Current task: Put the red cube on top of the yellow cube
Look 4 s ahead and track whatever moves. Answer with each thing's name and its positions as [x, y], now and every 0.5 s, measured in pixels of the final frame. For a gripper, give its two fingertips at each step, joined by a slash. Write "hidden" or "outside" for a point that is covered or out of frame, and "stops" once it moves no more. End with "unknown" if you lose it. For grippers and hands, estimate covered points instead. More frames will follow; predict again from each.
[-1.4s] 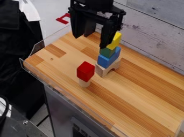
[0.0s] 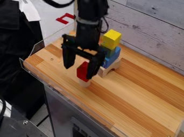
red cube: [86, 72] [86, 72] [91, 54] [97, 32] [103, 10] [108, 11] [112, 27] [114, 30] [114, 30]
black robot gripper: [68, 67]/[89, 78] [72, 70]/[90, 79] [78, 53]/[95, 60] [84, 31]/[100, 36] [91, 9]/[105, 12] [96, 10]/[110, 14] [100, 25]/[114, 31] [101, 27]/[118, 33] [87, 11]/[112, 18]

